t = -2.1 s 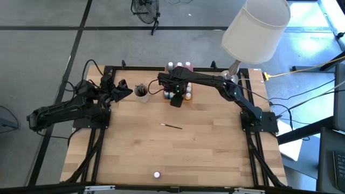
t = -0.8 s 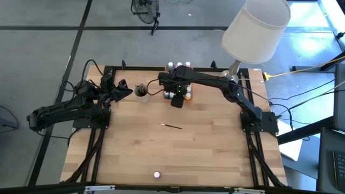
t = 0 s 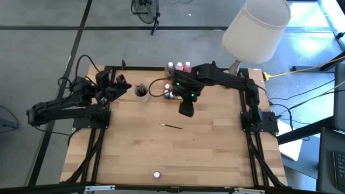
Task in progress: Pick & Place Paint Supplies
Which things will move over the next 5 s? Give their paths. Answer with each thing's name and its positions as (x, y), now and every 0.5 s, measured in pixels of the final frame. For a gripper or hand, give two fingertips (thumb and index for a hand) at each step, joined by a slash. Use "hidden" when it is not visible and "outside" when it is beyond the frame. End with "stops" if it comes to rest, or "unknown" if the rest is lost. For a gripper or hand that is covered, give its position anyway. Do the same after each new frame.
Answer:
robot's left gripper: (132, 86)/(127, 90) (134, 82)/(129, 91) (139, 85)/(138, 94) (150, 104)/(147, 113) (155, 116)/(153, 124) (158, 121)/(156, 128) (161, 122)/(159, 128) (162, 121)/(160, 127) (162, 121)/(159, 128) stops
robot's right gripper: (182, 111)/(183, 105) (192, 138)/(191, 131) (191, 160)/(189, 151) (197, 168)/(195, 159) (201, 172)/(198, 162) (201, 170)/(198, 161) (201, 170)/(198, 161) (201, 169)/(198, 160) stops

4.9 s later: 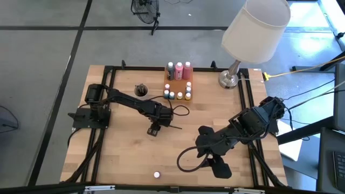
robot's left gripper: (160, 123)/(158, 128) (160, 123)/(158, 127) (159, 125)/(159, 126) (159, 126)/(159, 126) (158, 125)/(158, 126) (159, 125)/(159, 125) (159, 126)/(159, 126) (157, 122)/(157, 122) (146, 104)/(146, 104) (141, 86)/(141, 86) (133, 80)/(133, 80)

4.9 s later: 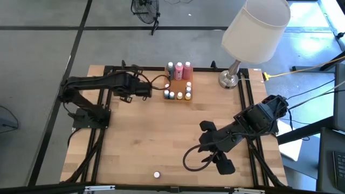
robot's left gripper: (135, 80)/(135, 80) (127, 76)/(127, 76) (126, 75)/(126, 75) (123, 79)/(123, 80) (128, 81)/(128, 81) (131, 83)/(131, 83) (131, 86)/(131, 86) (135, 82)/(133, 84) (140, 80)/(139, 82) (148, 128)/(147, 132) (150, 140)/(148, 148)
robot's right gripper: (202, 161)/(199, 152) (199, 157)/(197, 148) (198, 157)/(195, 148) (196, 157)/(193, 148) (195, 160)/(192, 150) (195, 160)/(192, 150) (196, 160)/(193, 150) (196, 159)/(193, 150) (197, 160)/(194, 151) (198, 164)/(194, 154) (201, 173)/(196, 164)

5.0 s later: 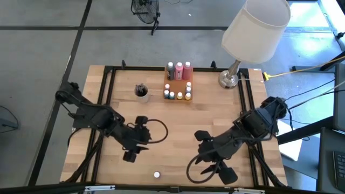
robot's left gripper: (150, 140)/(148, 148) (144, 155)/(142, 165) (142, 152)/(140, 161) (156, 163)/(154, 172) (156, 168)/(154, 177) (156, 172)/(154, 183) (157, 164)/(155, 176) (156, 165)/(154, 177) (158, 167)/(156, 179) stops
robot's right gripper: (201, 173)/(196, 164) (200, 180)/(196, 170) (186, 183)/(186, 174) outside/(189, 184) outside/(191, 187) (190, 193)/(190, 183) (190, 193)/(190, 182) stops

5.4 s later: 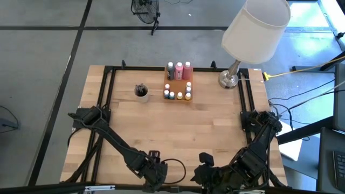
robot's left gripper: (158, 168)/(157, 180) (158, 168)/(157, 180) (157, 169)/(156, 180) (158, 168)/(157, 180) (159, 168)/(158, 180) (159, 169)/(157, 179) (158, 171)/(157, 177) (155, 171)/(154, 177) (155, 156)/(154, 163) (166, 129)/(166, 135) (167, 92)/(167, 98)
robot's right gripper: (192, 191)/(191, 180) (192, 190)/(191, 180) (192, 190)/(191, 180) (192, 190)/(191, 180) (192, 190)/(191, 180) (192, 190)/(191, 179) (192, 189)/(191, 178) outside/(187, 186) outside outside outside

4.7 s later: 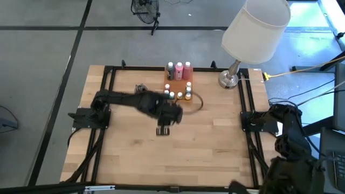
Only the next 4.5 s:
human hand: outside outside outside outside outside (143, 186)/(150, 188) (143, 183)/(152, 187) (142, 178)/(155, 184) (145, 172)/(159, 182) (151, 167)/(161, 178)
robot's left gripper: (168, 116)/(168, 122) (164, 79)/(164, 84) (165, 74)/(165, 79) (168, 75)/(167, 80) (168, 75)/(168, 80) (168, 76)/(168, 80) (169, 77)/(169, 81) (169, 79)/(168, 83) (169, 80)/(166, 83) (169, 81)/(165, 83)
robot's right gripper: outside outside/(212, 187) (206, 177)/(200, 165) (200, 168)/(195, 156) (200, 165)/(195, 153) (199, 162)/(194, 151) (198, 161)/(194, 150) (198, 161)/(194, 150) (193, 154)/(190, 143) (187, 141)/(184, 132)

